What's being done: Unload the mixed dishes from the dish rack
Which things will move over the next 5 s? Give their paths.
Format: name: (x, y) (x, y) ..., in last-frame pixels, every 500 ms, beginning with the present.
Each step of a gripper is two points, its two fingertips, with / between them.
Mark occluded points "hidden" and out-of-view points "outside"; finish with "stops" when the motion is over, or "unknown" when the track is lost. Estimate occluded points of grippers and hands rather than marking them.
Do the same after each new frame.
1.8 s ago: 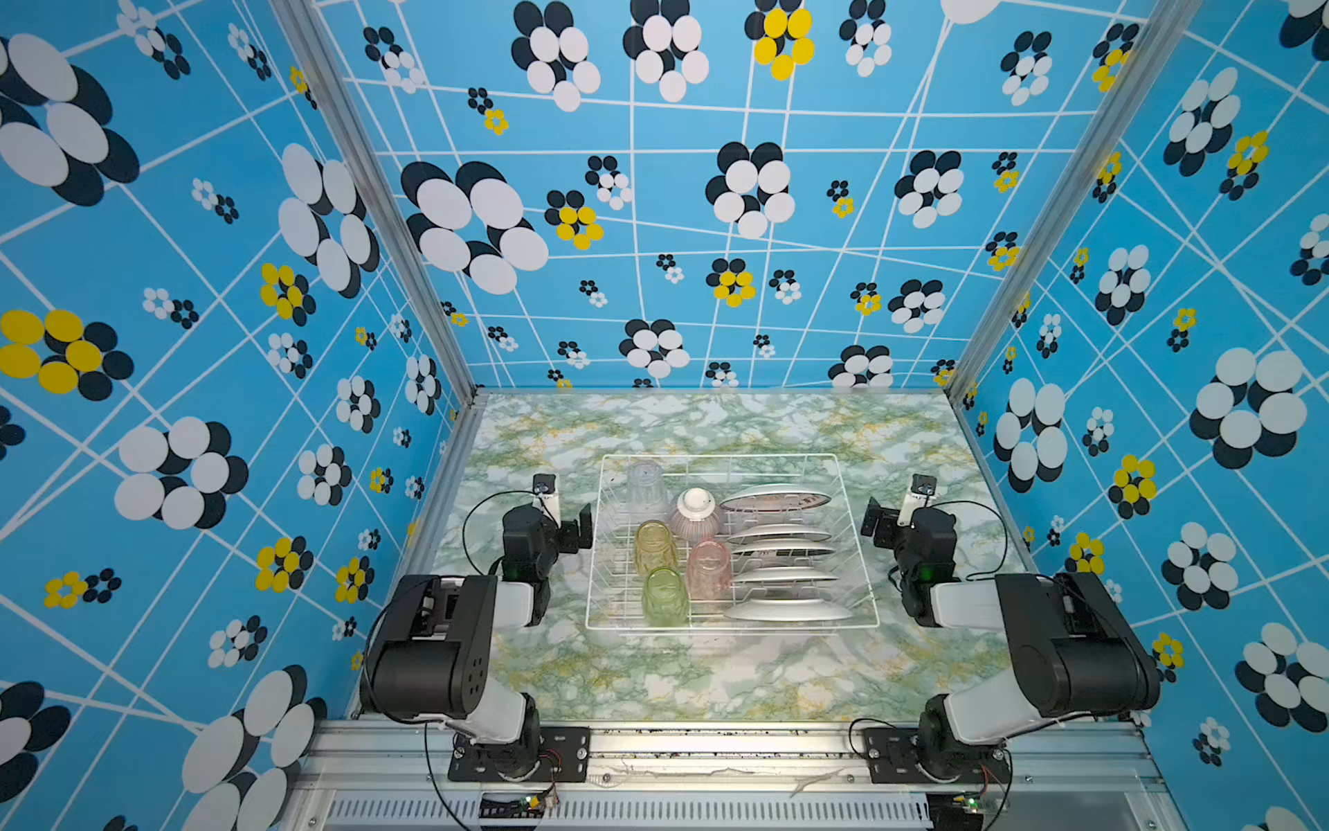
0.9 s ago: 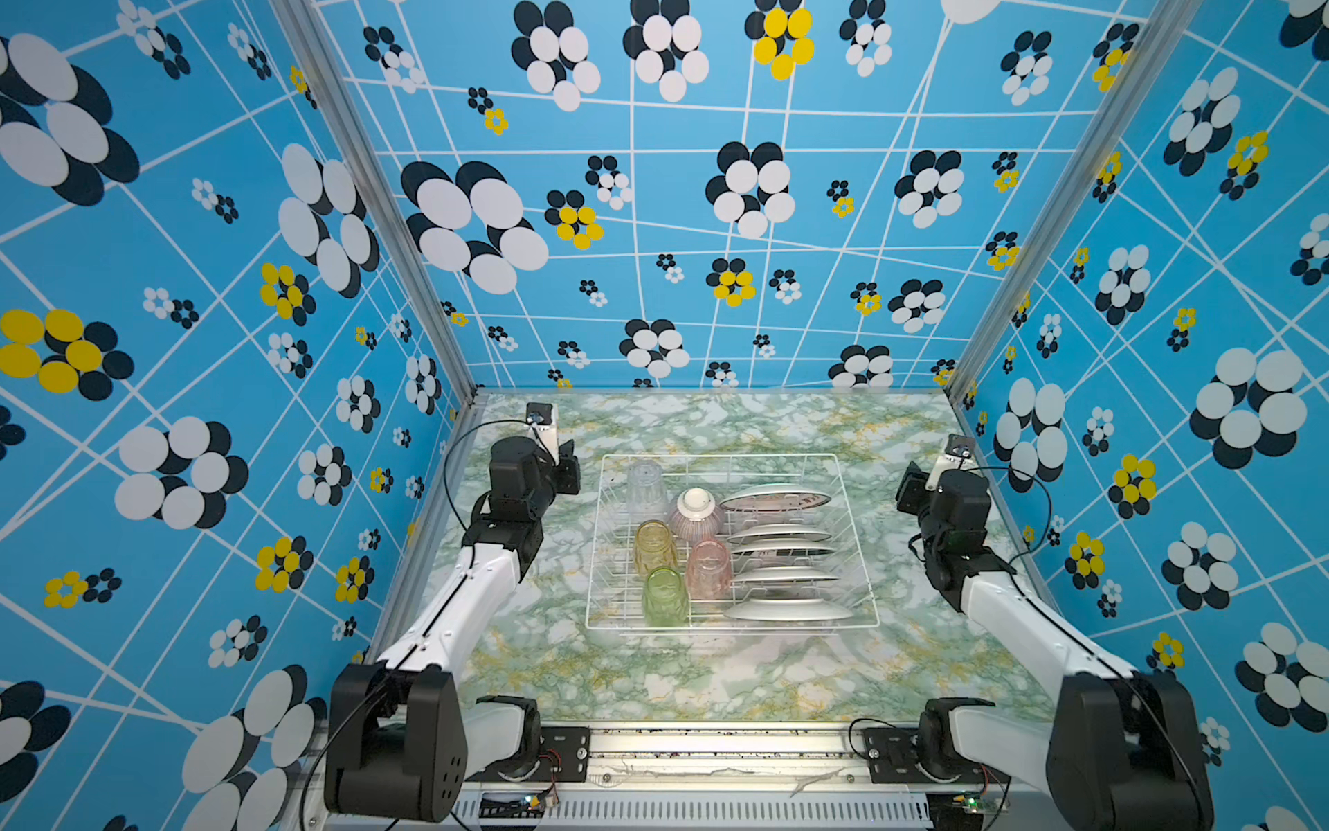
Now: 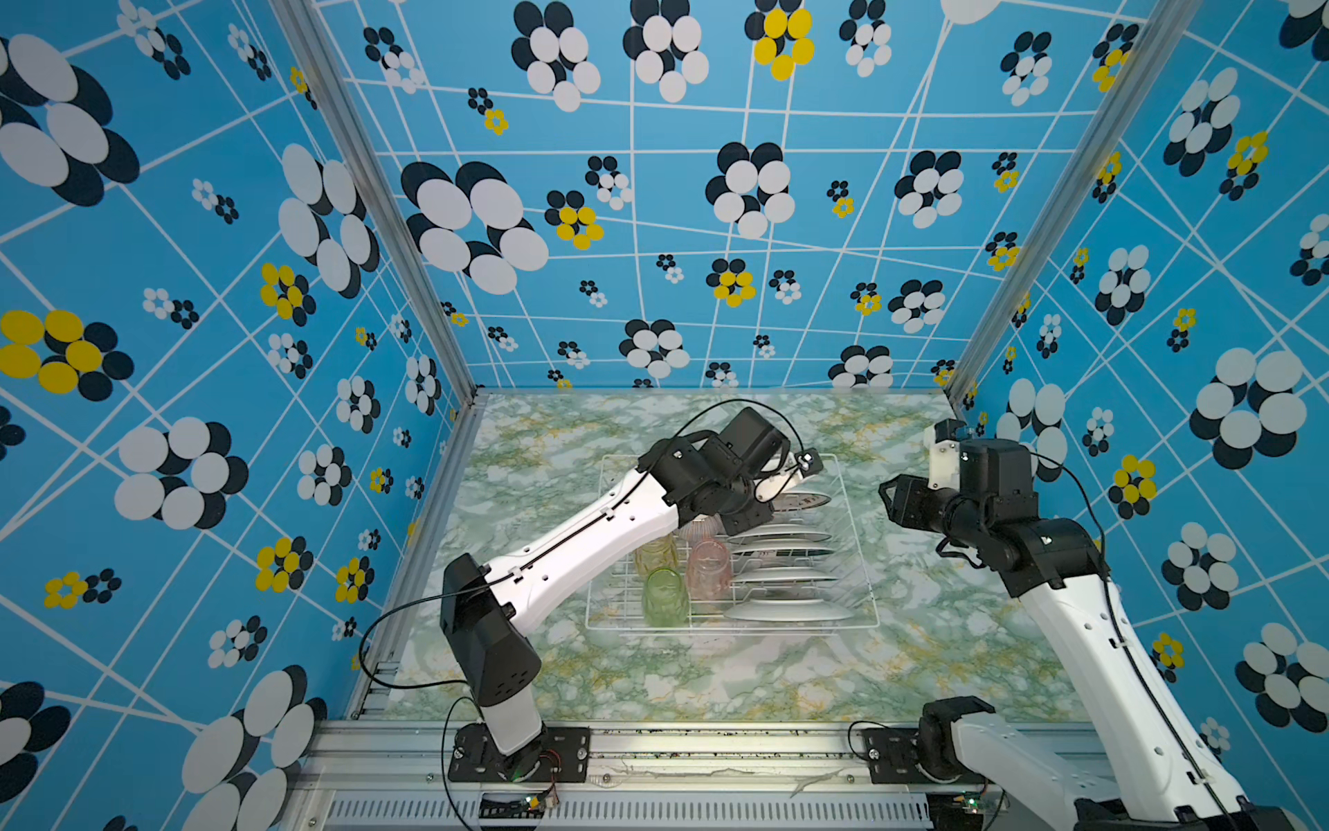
orange sunburst plate: (775, 501) (775, 501) (775, 501) (775, 501) (775, 499) (773, 494) (776, 491) (780, 479) (774, 438) (777, 428) (797, 434)
robot's left gripper: (754, 491)/(758, 501) (781, 489)/(785, 503) (782, 495)/(785, 508) (783, 482)/(787, 496) (776, 485)/(779, 498) (768, 467)/(770, 473) (769, 465)/(770, 469) (763, 460)/(764, 464) (760, 411)/(762, 414) (727, 413)/(729, 414) (743, 419)/(745, 420)
robot's right gripper: (881, 488)/(908, 493) (877, 489)/(906, 494) (877, 489)/(907, 494) (875, 490)/(905, 495) (874, 491)/(904, 496) (873, 493)/(904, 498) (873, 496)/(904, 501) (872, 496)/(902, 502) (866, 489)/(889, 494) (837, 467)/(844, 473) (839, 452)/(842, 457)

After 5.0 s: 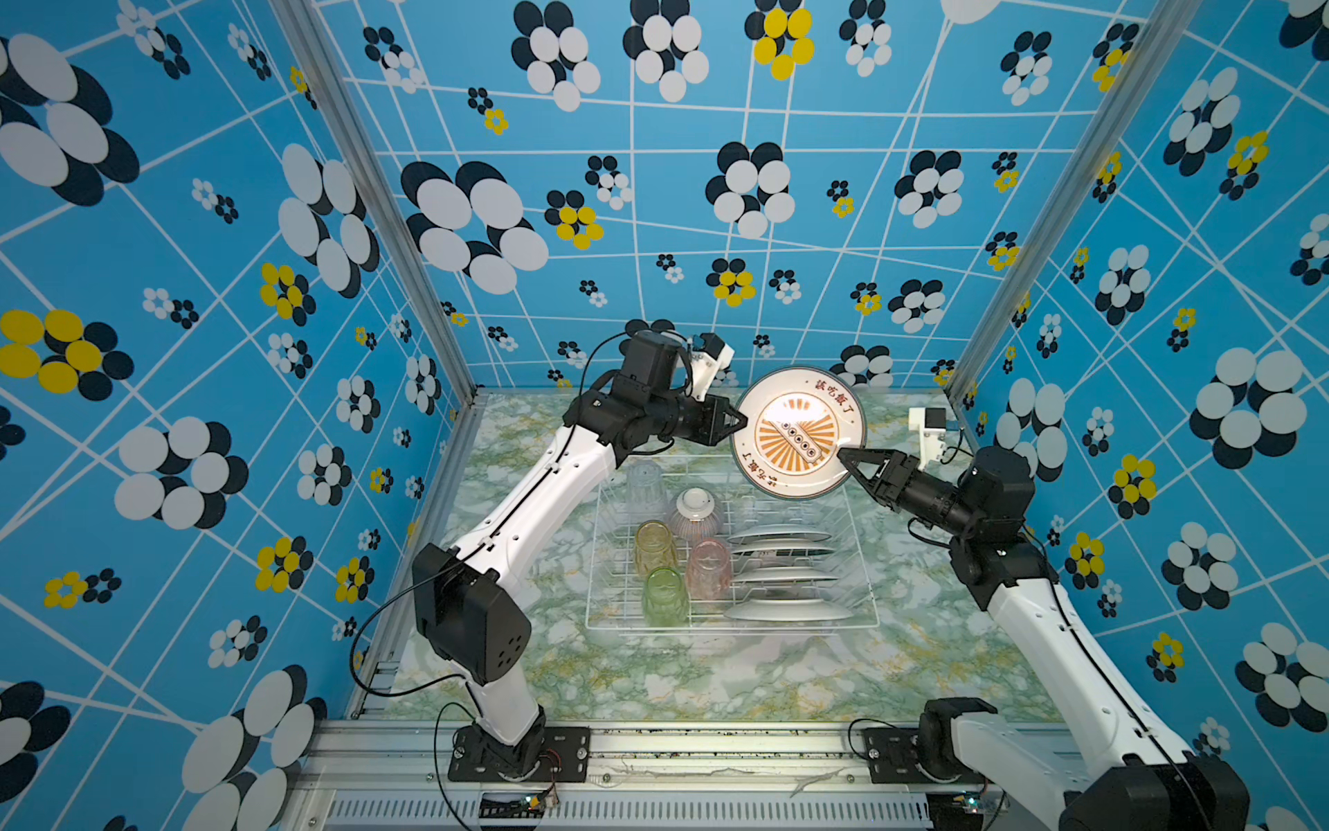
orange sunburst plate: (797, 434) (786, 426) (781, 424) (783, 424) (785, 424) (798, 430) (843, 432) (903, 445) (904, 477) (895, 491) (893, 494)
robot's left gripper: (743, 419)/(745, 420) (725, 407)/(727, 407) (733, 423)/(735, 423) (729, 419)/(732, 419) (733, 416)/(735, 416) (750, 420)/(752, 420) (747, 421)/(753, 422) (720, 450)/(729, 456) (747, 506)/(755, 517) (764, 533)/(770, 546) (763, 541)/(769, 554)
robot's right gripper: (839, 452)/(842, 457) (844, 463)/(848, 469) (839, 451)/(842, 458) (843, 452)/(847, 459) (842, 457)/(847, 464) (839, 444)/(841, 448) (845, 454)/(846, 455) (942, 473)/(943, 475) (923, 507)/(924, 509) (914, 515)/(914, 516) (916, 517)/(922, 534)

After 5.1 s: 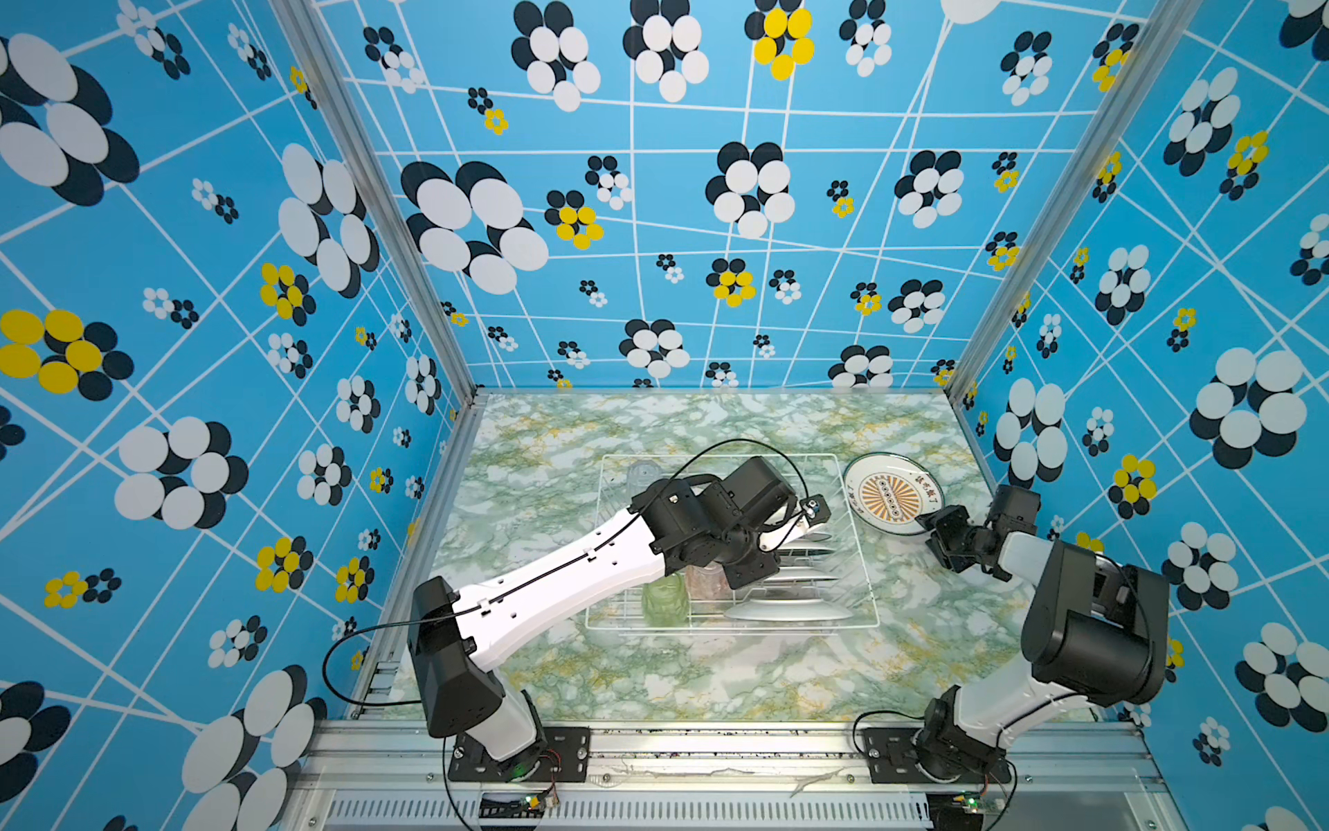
robot's left gripper: (764, 545)/(769, 557) (791, 602)/(793, 617) (798, 612)/(800, 625) (802, 604)/(804, 618) (798, 599)/(800, 616) (797, 606)/(799, 623) (794, 613)/(796, 630) (792, 607)/(794, 624) (799, 586)/(800, 594) (800, 582)/(800, 587) (792, 575)/(792, 579)
robot's right gripper: (918, 518)/(928, 540) (938, 492)/(961, 513) (930, 509)/(956, 530) stops

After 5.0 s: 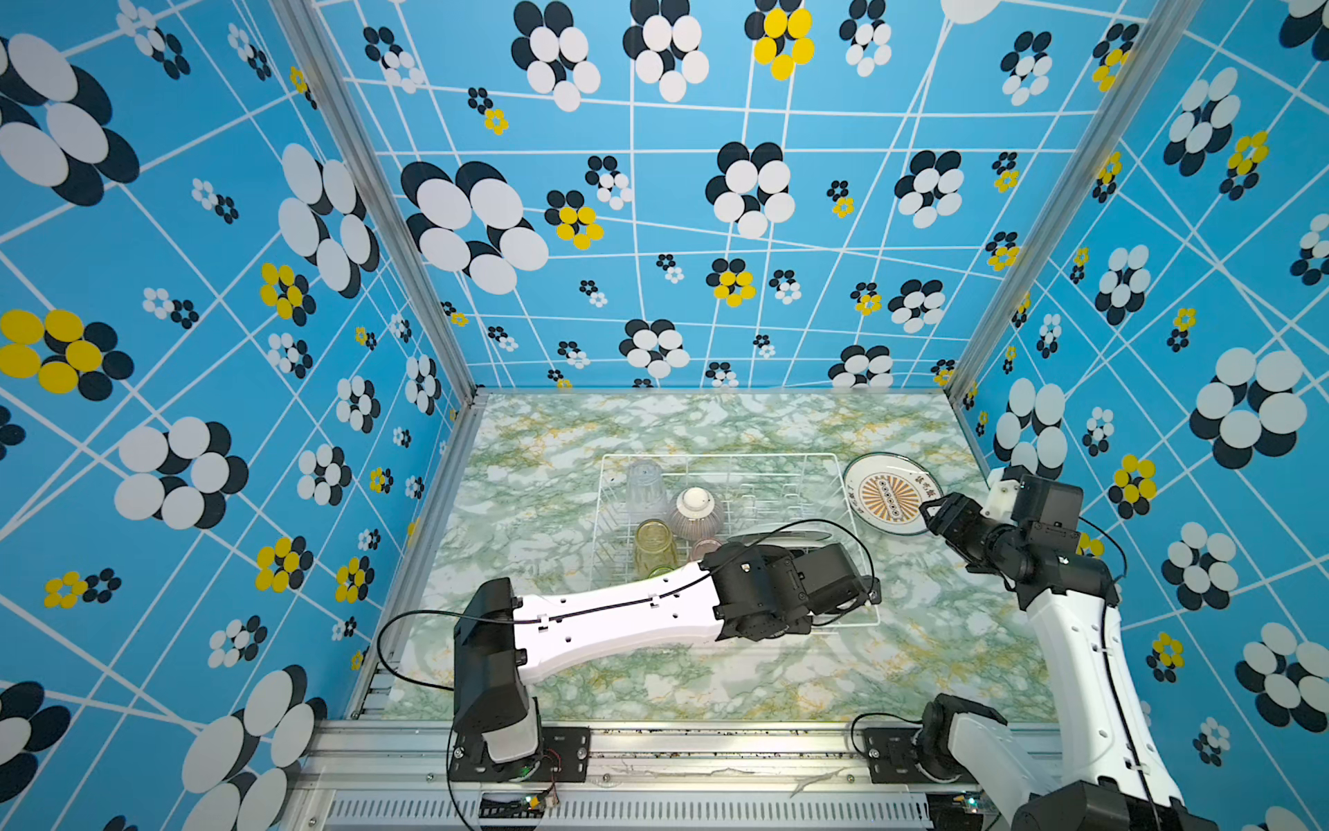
plate with red characters: (795, 598) (810, 569) (799, 520) (792, 476) (810, 457) (827, 455) (872, 443) (903, 484) (899, 494) stops
robot's left gripper: (791, 574)/(791, 579) (796, 537)/(797, 541) (762, 471)/(764, 474) (723, 437)/(726, 438) (753, 426)/(755, 427) (771, 421)/(773, 422) (726, 440)/(737, 445) (700, 461)/(712, 469) (701, 463)/(713, 471) (702, 467)/(714, 475) (708, 472)/(719, 481)
robot's right gripper: (922, 507)/(947, 528) (922, 505)/(946, 525) (910, 502)/(930, 517) (885, 493)/(890, 500) (867, 484)/(868, 491) (868, 473)/(868, 474) (908, 470)/(908, 471) (933, 507)/(934, 508) (925, 516)/(926, 517) (922, 507)/(930, 526) (927, 513)/(946, 539)

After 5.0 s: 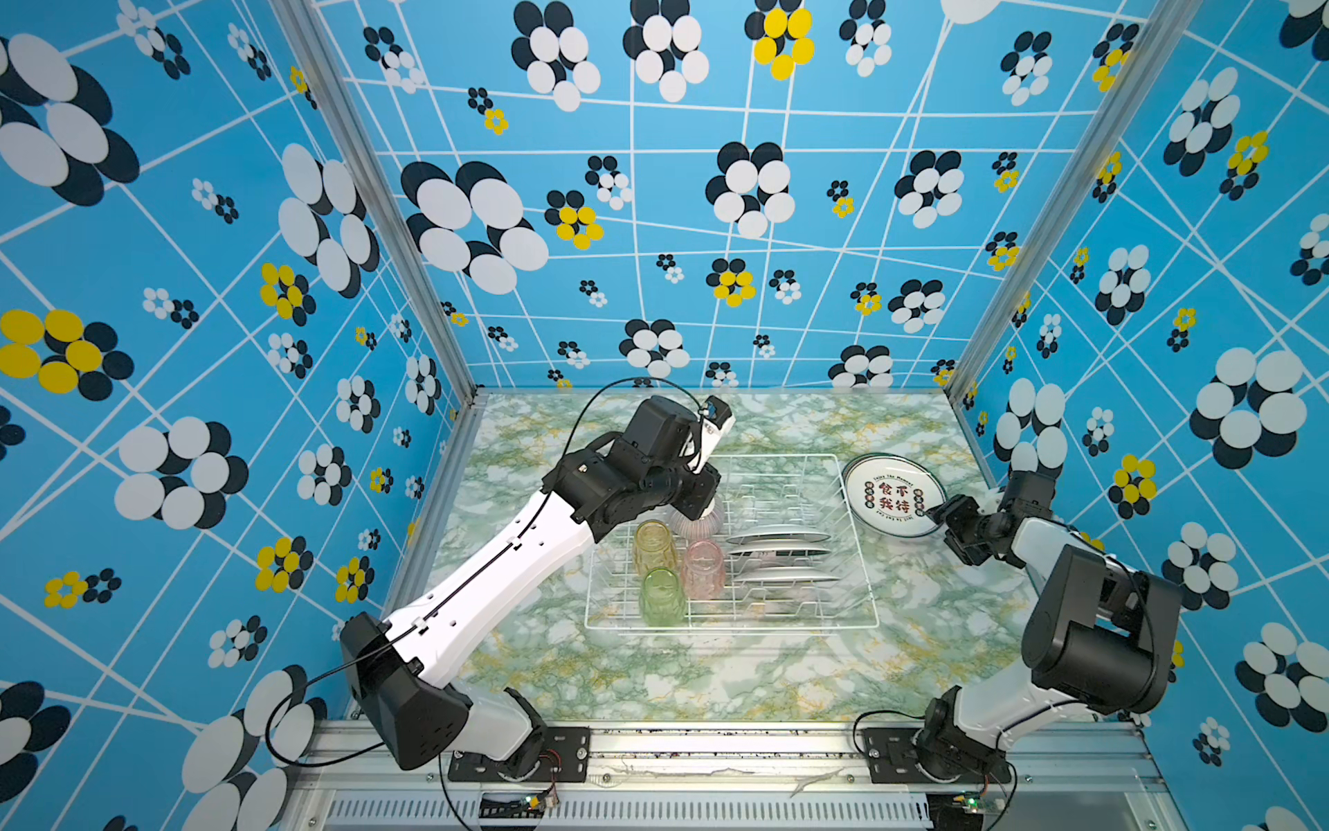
white plate with dark rings: (779, 538) (779, 538) (779, 538) (779, 538) (779, 538) (778, 535) (777, 529) (783, 528) (788, 511) (780, 460) (797, 435)
robot's left gripper: (707, 471)/(718, 480) (718, 488)/(729, 499) (781, 535)/(786, 550) (794, 522)/(798, 536) (782, 522)/(786, 537) (779, 523)/(781, 534) (776, 508)/(777, 513) (781, 504)/(782, 507) (783, 494)/(783, 497) (754, 432)/(757, 435) (753, 430)/(755, 431)
robot's right gripper: (927, 512)/(945, 538) (915, 510)/(946, 537) (915, 489)/(947, 514) (912, 489)/(945, 513) (909, 489)/(942, 513) (909, 489)/(941, 514) (908, 491)/(940, 516) (907, 493)/(939, 517) (907, 492)/(938, 516) (900, 480)/(927, 501) (855, 459)/(862, 471)

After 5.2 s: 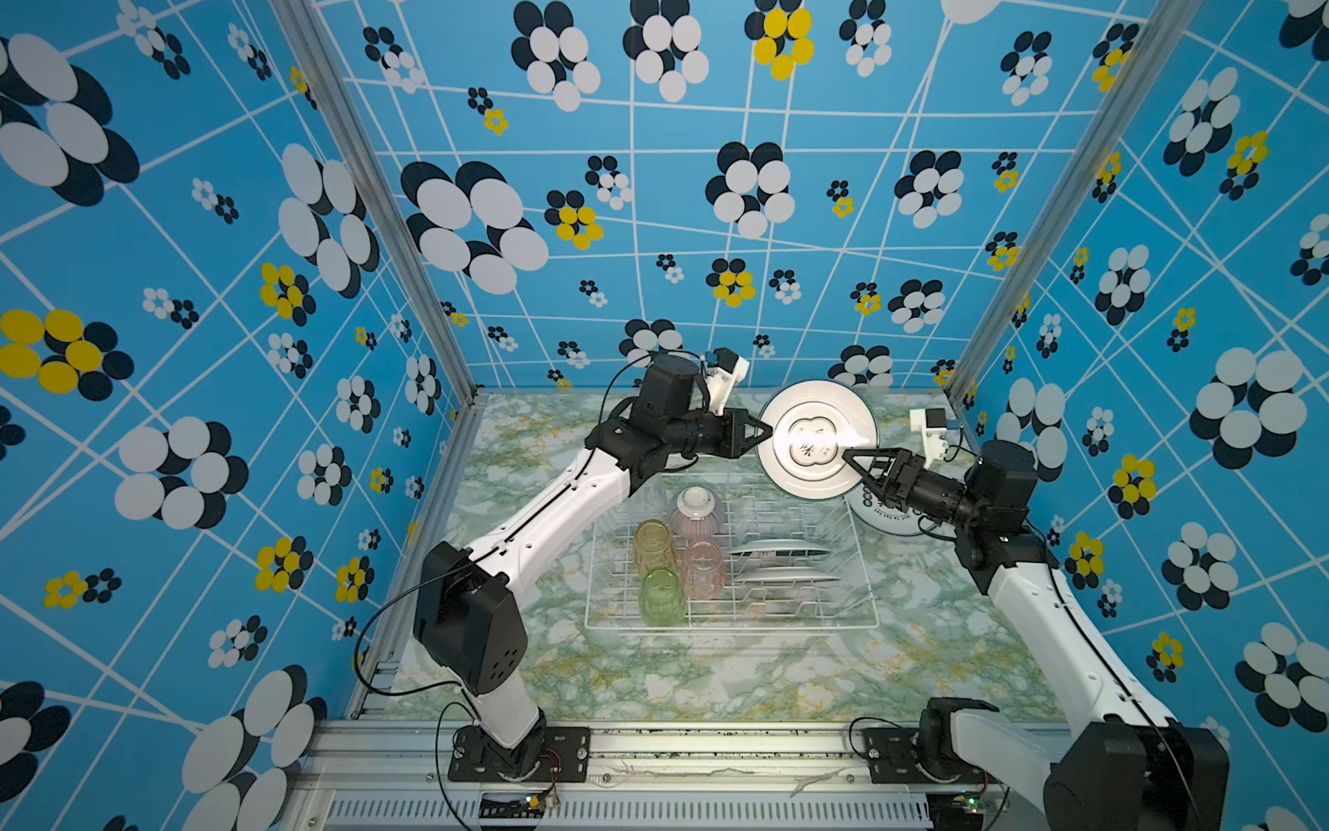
white plate with dark rings: (816, 438) (831, 435) (873, 440) (901, 467) (897, 484) stops
robot's left gripper: (768, 430)/(771, 430) (774, 428)/(776, 428) (705, 441)/(723, 446) (690, 468)/(708, 480) (697, 471)/(715, 485) (706, 467)/(731, 488) (711, 473)/(736, 494) (719, 483)/(743, 506) (771, 515)/(785, 543) (778, 528)/(787, 552) (776, 533)/(783, 558)
robot's right gripper: (844, 454)/(848, 464) (845, 454)/(845, 455) (895, 458)/(895, 460) (917, 491)/(918, 493) (911, 498)/(913, 503) (905, 501)/(916, 519) (912, 501)/(929, 522) (914, 511)/(934, 532) (911, 495)/(936, 515) (898, 483)/(927, 500) (898, 483)/(927, 500)

